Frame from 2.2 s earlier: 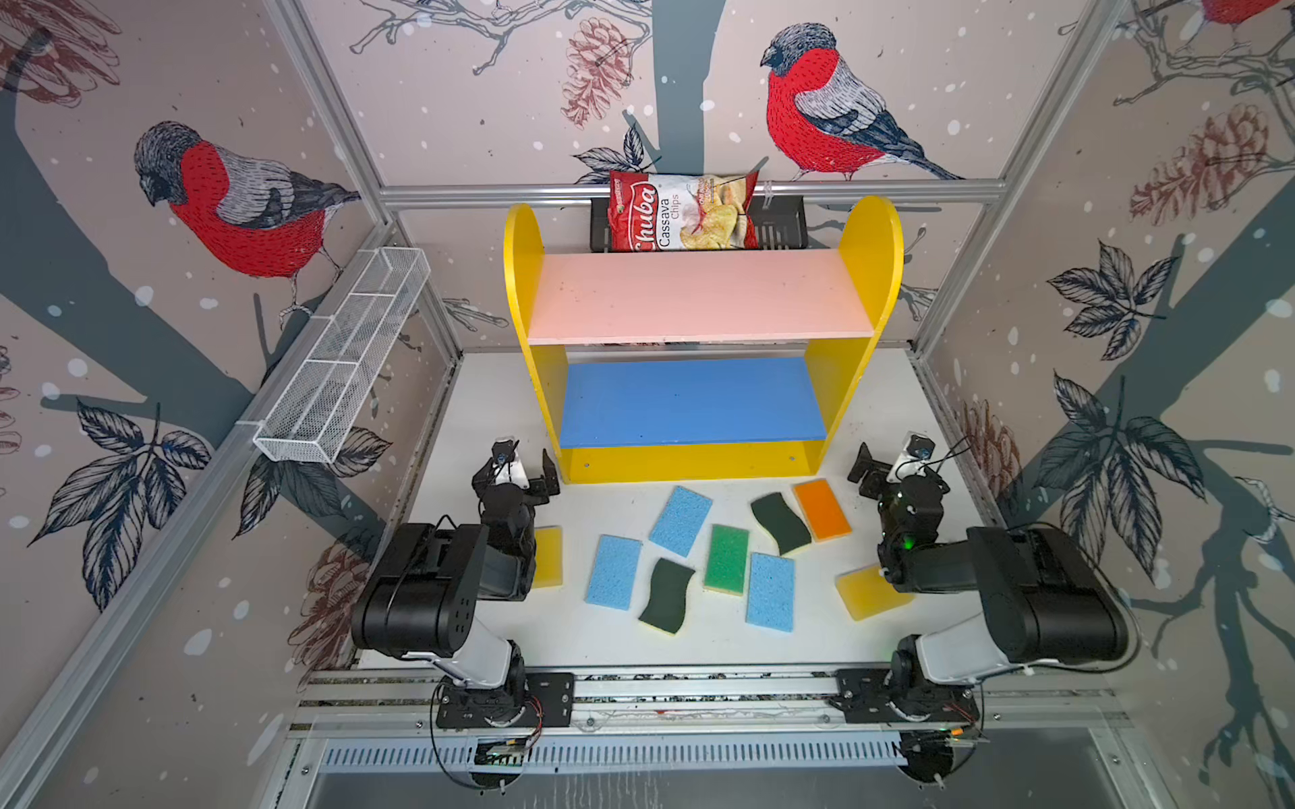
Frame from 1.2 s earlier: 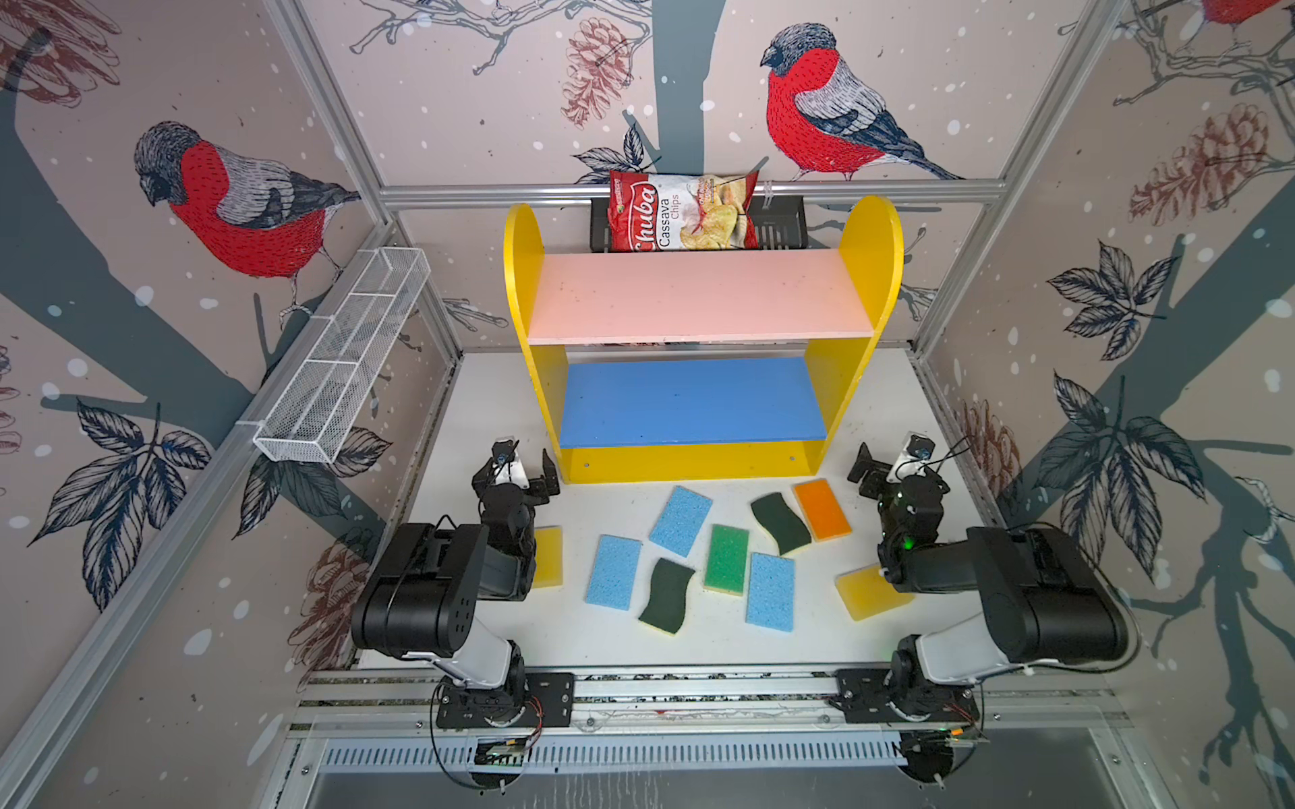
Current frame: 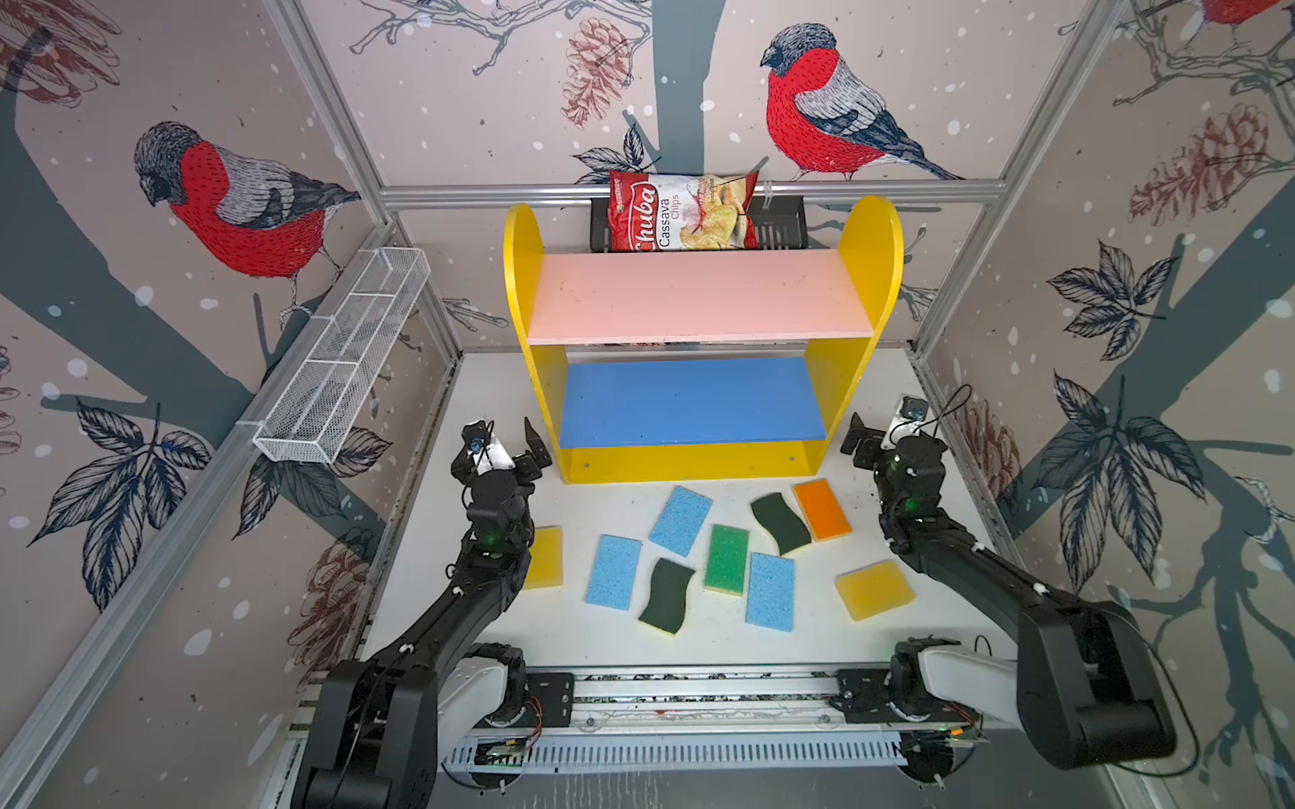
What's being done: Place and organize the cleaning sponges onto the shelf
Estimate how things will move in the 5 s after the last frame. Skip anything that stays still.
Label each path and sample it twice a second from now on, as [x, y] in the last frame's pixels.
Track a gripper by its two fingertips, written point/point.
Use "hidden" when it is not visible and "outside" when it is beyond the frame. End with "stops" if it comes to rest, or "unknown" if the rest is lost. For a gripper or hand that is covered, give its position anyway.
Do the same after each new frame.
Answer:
robot's left gripper: [473, 438]/[525, 420] [486, 462]/[526, 437] [513, 480]/[551, 457] [517, 485]/[556, 463] [523, 486]/[564, 465] [524, 488]/[566, 466] [524, 489]/[567, 468] [531, 492]/[574, 472] stops
robot's right gripper: [856, 415]/[910, 426] [874, 423]/[925, 448] [885, 458]/[931, 495] [855, 489]/[897, 529] [843, 522]/[881, 569] [834, 549]/[873, 598] [833, 567]/[871, 618] [842, 573]/[880, 624] [845, 583]/[884, 629] [835, 579]/[874, 611] [830, 577]/[870, 602]

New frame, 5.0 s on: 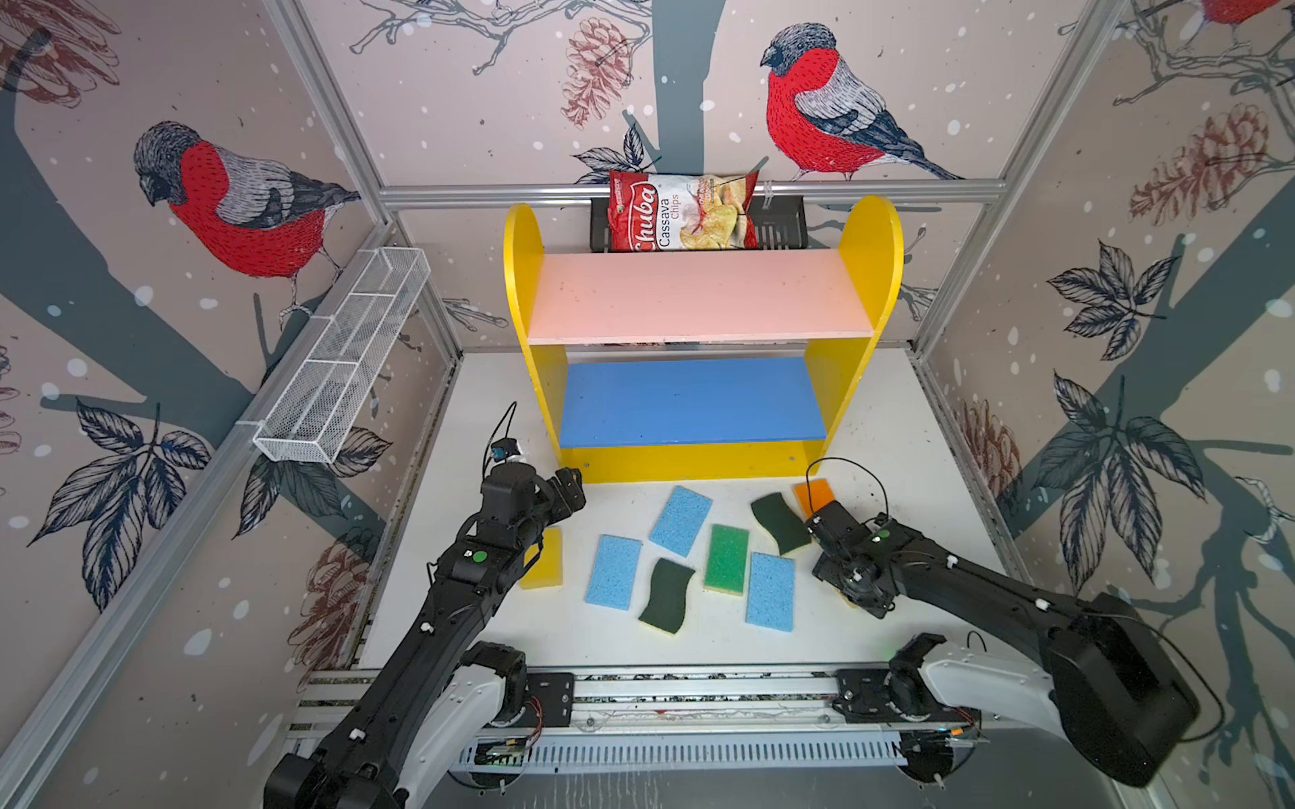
yellow sponge: hidden hidden [864, 582] hidden hidden hidden [802, 495] [798, 428] [807, 347] [818, 290] [824, 268]
robot's left gripper: [539, 489]/[578, 472] [541, 491]/[580, 474] [550, 495]/[589, 480] [557, 495]/[595, 480] [559, 487]/[596, 473] [553, 470]/[592, 457] [547, 460]/[587, 448] [538, 451]/[580, 441] stops
robot's right gripper: [830, 577]/[870, 602] [826, 581]/[870, 611] [834, 578]/[876, 614] [843, 583]/[880, 614] [843, 577]/[872, 597] [820, 545]/[849, 557] [800, 521]/[834, 530] [778, 466]/[813, 468] [791, 382]/[827, 384] [783, 322]/[822, 322] [799, 304]/[841, 304]

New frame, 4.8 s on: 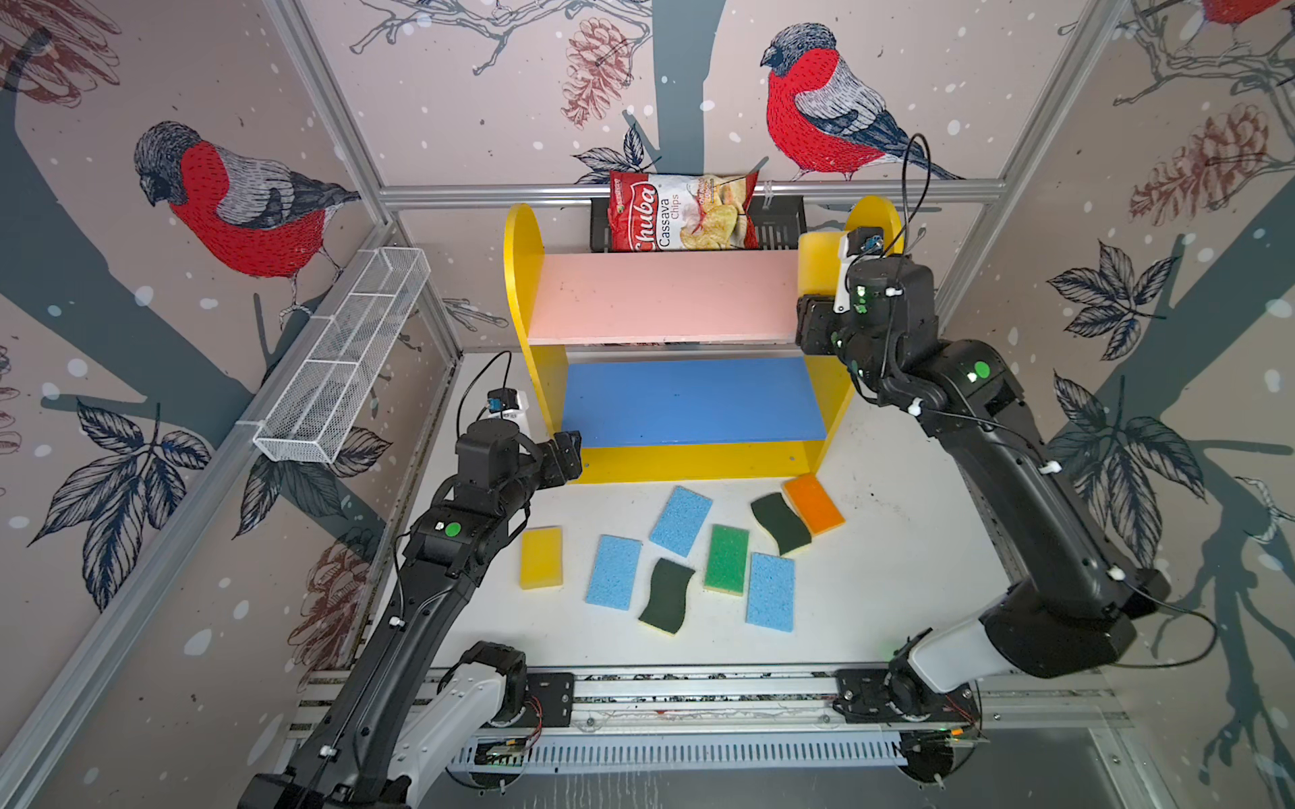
yellow sponge: [822, 267] [828, 271] [815, 269] [817, 287] [817, 287] [807, 287] stops
robot's left gripper: [534, 443]/[578, 434] [539, 449]/[582, 440] [542, 454]/[584, 444] [546, 455]/[587, 444] [546, 456]/[587, 445] [545, 455]/[586, 445] [542, 455]/[584, 444] [540, 455]/[583, 444] [529, 468]/[574, 455] [521, 502]/[567, 487] [516, 529]/[561, 504]
robot's right gripper: [799, 302]/[840, 302] [805, 303]/[846, 303] [793, 300]/[835, 300] [790, 301]/[844, 301] [793, 300]/[843, 299] [783, 299]/[825, 296] [773, 299]/[822, 294] [762, 303]/[824, 295] [782, 329]/[848, 321] [801, 392]/[859, 392] [786, 437]/[837, 440]

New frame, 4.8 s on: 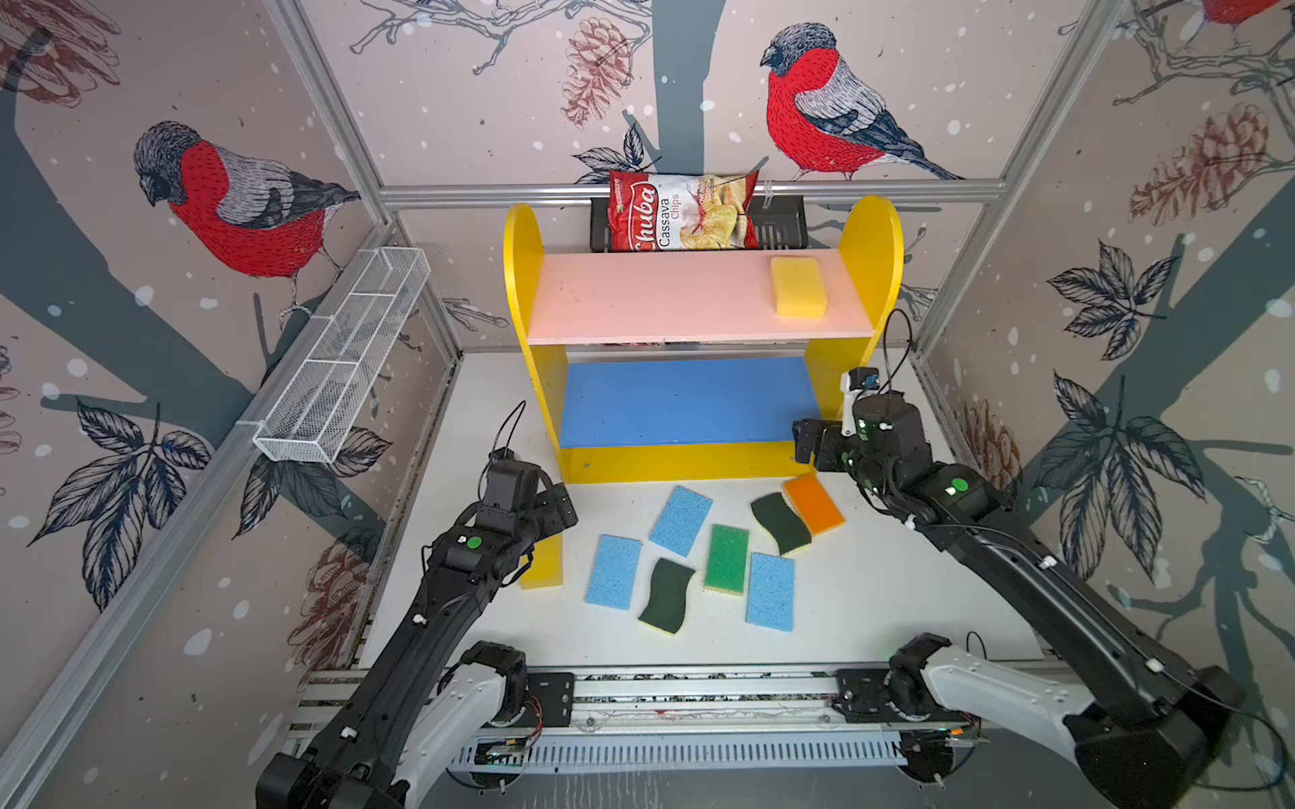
robot's left gripper: [521, 517]/[567, 498] [512, 540]/[553, 509] [498, 553]/[533, 514] [506, 573]/[535, 534] [526, 577]/[554, 538] [542, 576]/[572, 542] [541, 580]/[582, 550] [544, 581]/[585, 556] [539, 575]/[579, 554] [540, 568]/[579, 551] [544, 562]/[576, 549]
robot's right gripper: [795, 425]/[849, 427] [770, 449]/[816, 452] [753, 462]/[795, 465] [750, 468]/[792, 471] [751, 473]/[793, 476] [751, 476]/[793, 478] [750, 477]/[792, 479] [751, 482]/[793, 483] stops

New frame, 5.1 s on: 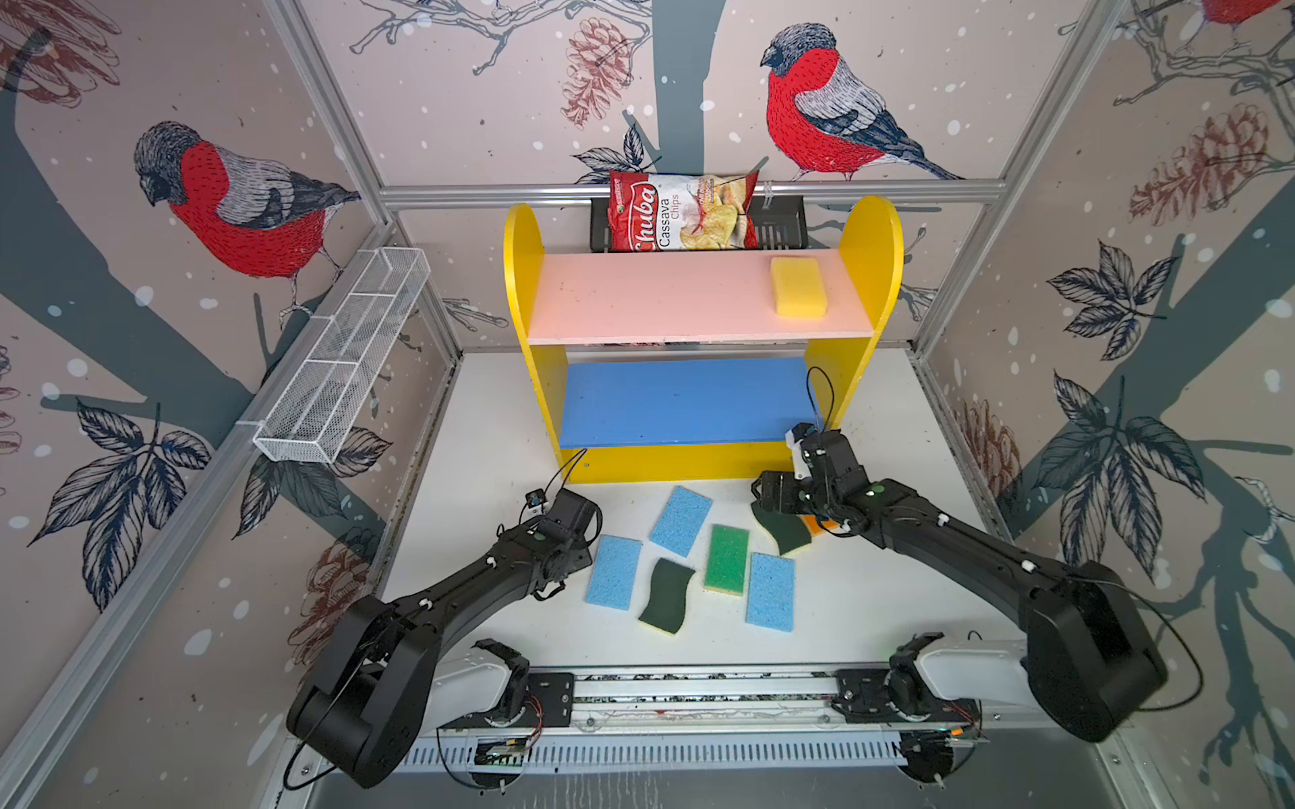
yellow sponge: hidden hidden hidden [635, 445] [673, 369] [718, 289] [718, 279] stops
robot's left gripper: [547, 563]/[577, 550] [564, 544]/[593, 534] [584, 511]/[613, 505] [610, 475]/[642, 474] [651, 384]/[685, 387] [703, 297]/[739, 303] [702, 286]/[739, 290] [691, 284]/[727, 285] stops
robot's right gripper: [752, 488]/[793, 489] [754, 487]/[795, 489] [757, 484]/[799, 487] [760, 483]/[802, 486] [762, 487]/[804, 489] [770, 486]/[813, 487] [778, 488]/[822, 489] stops

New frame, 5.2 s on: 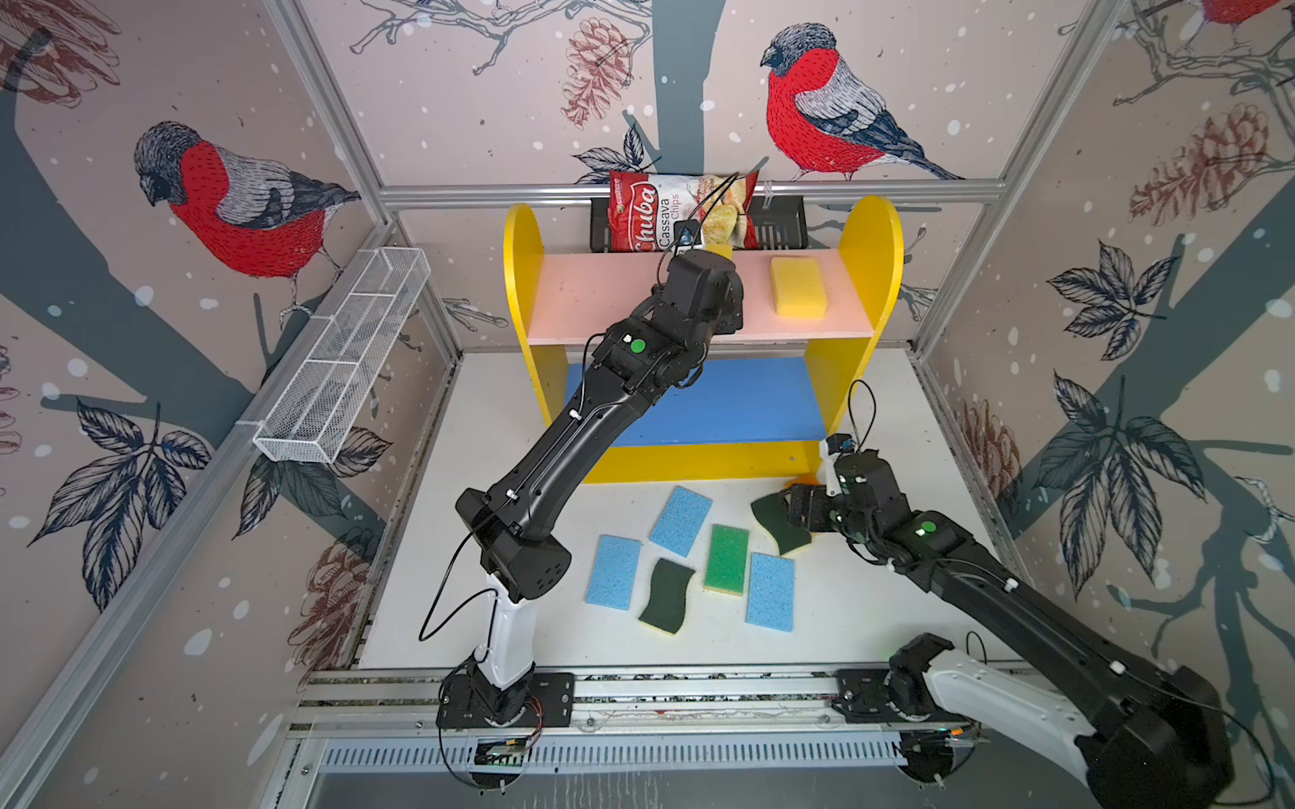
robot's left gripper: [681, 289]/[729, 286] [679, 289]/[728, 284] [681, 293]/[732, 288] [686, 293]/[736, 286] [687, 296]/[735, 288] [692, 295]/[738, 288] [675, 300]/[723, 293] [642, 347]/[690, 345] [624, 453]/[667, 457] [608, 531]/[647, 532] [625, 578]/[663, 585]

